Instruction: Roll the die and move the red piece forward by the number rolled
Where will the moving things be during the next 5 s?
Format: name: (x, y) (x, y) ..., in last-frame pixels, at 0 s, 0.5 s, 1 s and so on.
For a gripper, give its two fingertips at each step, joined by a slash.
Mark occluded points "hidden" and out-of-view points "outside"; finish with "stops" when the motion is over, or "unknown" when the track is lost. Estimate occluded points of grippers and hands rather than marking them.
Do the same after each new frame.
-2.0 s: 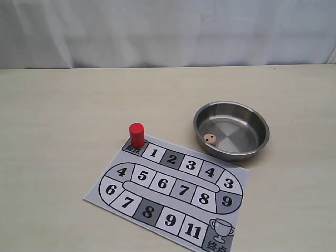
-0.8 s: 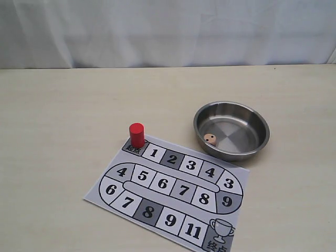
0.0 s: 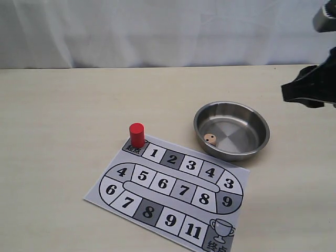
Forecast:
wooden die: (209, 140) (209, 140) (209, 140) (209, 140) (209, 140) (210, 140) (211, 140) (214, 132) (232, 118) (278, 141) (306, 181)
robot's right gripper: (282, 95)/(303, 92) (225, 105)/(252, 117) (212, 109)/(231, 125) (207, 119)/(224, 136) (204, 128)/(221, 144) (204, 133)/(221, 149) (206, 135)/(218, 146) (211, 126)/(222, 136) (220, 109)/(235, 114) (272, 132)/(292, 133) (299, 170)/(319, 166)

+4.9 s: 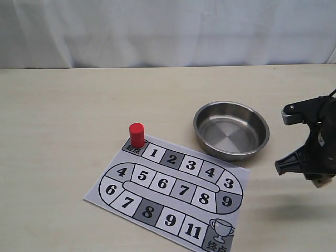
wooden die: (321, 180) (243, 186) (222, 177) stops
robot's right gripper: (306, 173)/(327, 169) (230, 176)/(265, 172) (225, 162)/(264, 159) (233, 169)/(262, 165) (240, 177)/(242, 177) (232, 192)/(234, 191) (232, 192)/(234, 192) (232, 194)/(234, 194) (152, 139)/(180, 130) (131, 124)/(157, 116) (124, 128)/(150, 119)

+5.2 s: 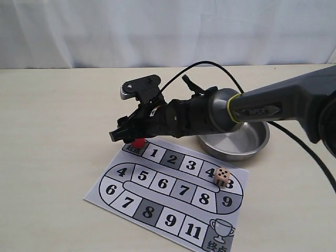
red cylindrical game piece: (137, 135) (137, 135) (138, 133) (151, 142) (151, 140) (167, 147) (174, 153) (182, 156) (191, 159) (196, 157) (203, 164)
robot's right gripper: (121, 129)/(146, 119) (124, 134)/(145, 126) (129, 129)/(144, 123) (140, 138)/(155, 132) (141, 140)/(155, 133) (157, 142)/(171, 135) (162, 151)/(176, 143) (175, 152)/(188, 143) (177, 158)/(190, 148) (182, 155)/(195, 145) (188, 161)/(201, 150)

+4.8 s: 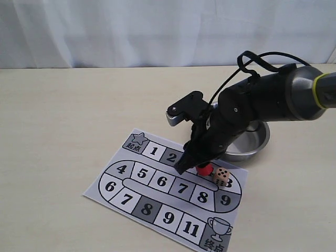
wooden die: (222, 177) (222, 177) (222, 177) (222, 177) (221, 177) (217, 174) (212, 171) (211, 170) stops
red cylindrical game piece: (204, 164) (202, 165) (203, 159) (218, 162) (232, 168) (232, 169) (229, 169) (229, 170) stops
robot's right gripper: (189, 162)/(202, 151) (188, 165)/(200, 154) (187, 158)/(200, 148) (200, 160)/(215, 149) (226, 166)/(242, 158) (223, 172)/(239, 164) (217, 169)/(233, 162) (213, 171)/(239, 161) (239, 151)/(241, 151) (293, 140)/(296, 140) (312, 137)/(314, 137)

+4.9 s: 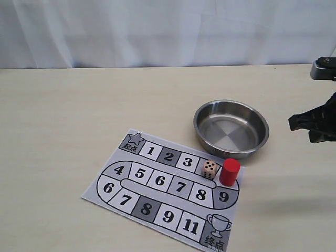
robot's right gripper: (313, 137)/(316, 137) (312, 136)/(314, 136) outside outside outside outside outside outside outside stops

